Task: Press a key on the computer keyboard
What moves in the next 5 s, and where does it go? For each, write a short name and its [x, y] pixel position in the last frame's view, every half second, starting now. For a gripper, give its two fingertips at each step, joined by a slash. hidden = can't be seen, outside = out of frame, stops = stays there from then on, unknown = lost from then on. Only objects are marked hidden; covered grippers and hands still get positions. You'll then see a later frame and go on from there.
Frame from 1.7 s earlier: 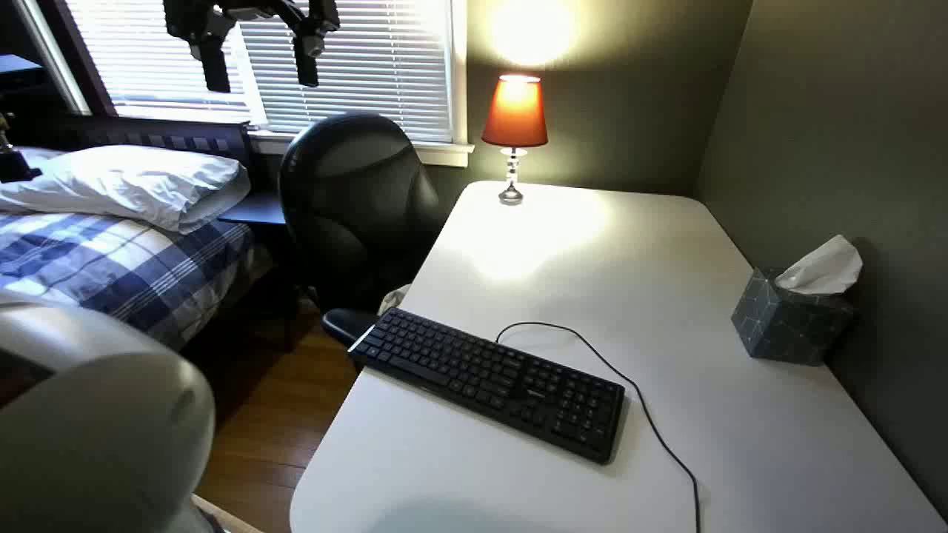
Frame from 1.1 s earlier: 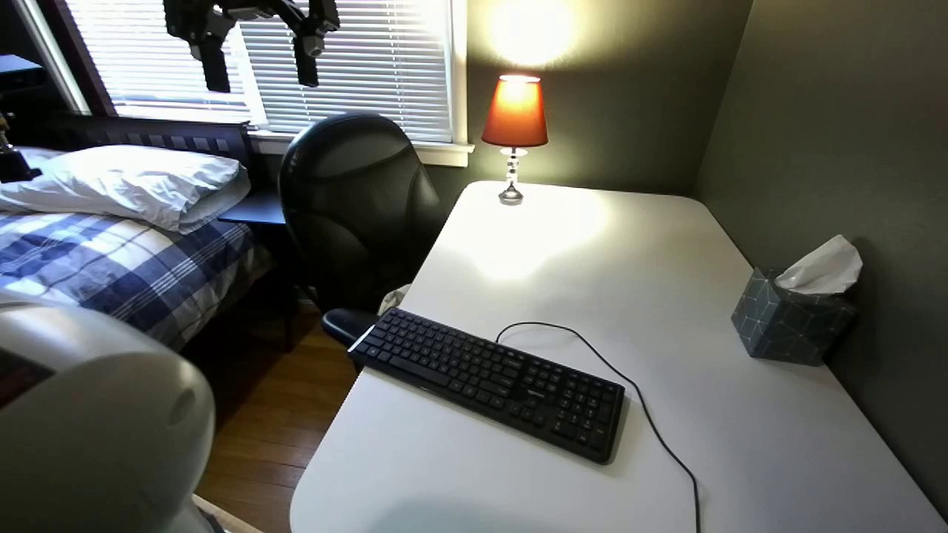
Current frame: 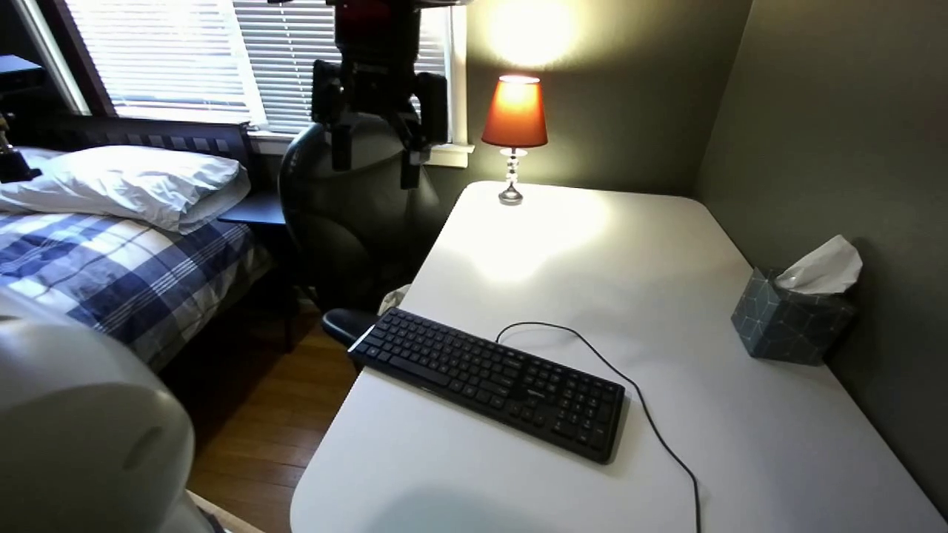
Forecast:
gripper: [410, 186]/[346, 171] [454, 273]/[410, 234] [453, 318]/[418, 269] [462, 315]/[434, 262] [484, 312]/[467, 261] [497, 331]/[487, 289] [507, 340]/[505, 326] [519, 346]/[519, 345] [527, 356]/[527, 355] [533, 365]/[533, 364] [537, 374]/[537, 374]

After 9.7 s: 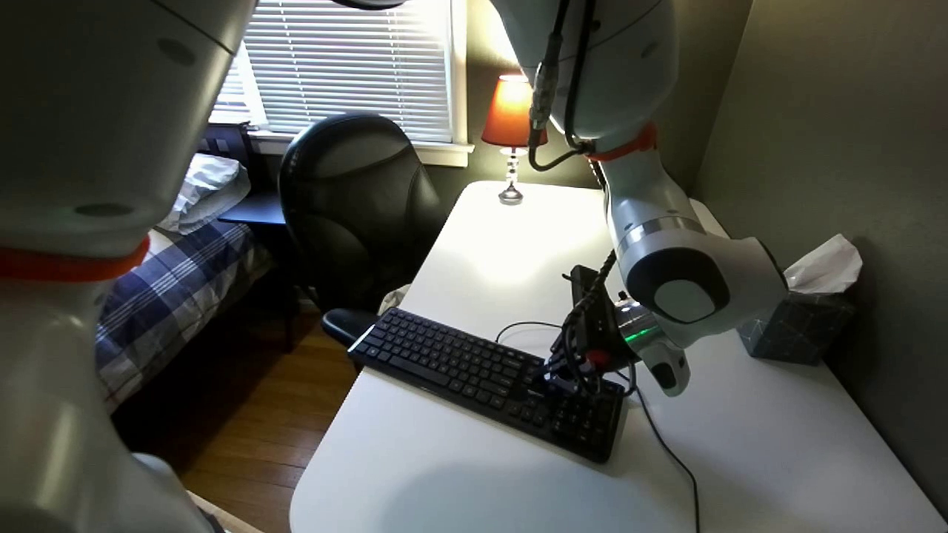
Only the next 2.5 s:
gripper: [535, 381]/[535, 381] [537, 377]/[536, 375] [536, 381]/[535, 351] [538, 377]/[536, 329] [544, 363]/[538, 315] [560, 360]/[550, 316]

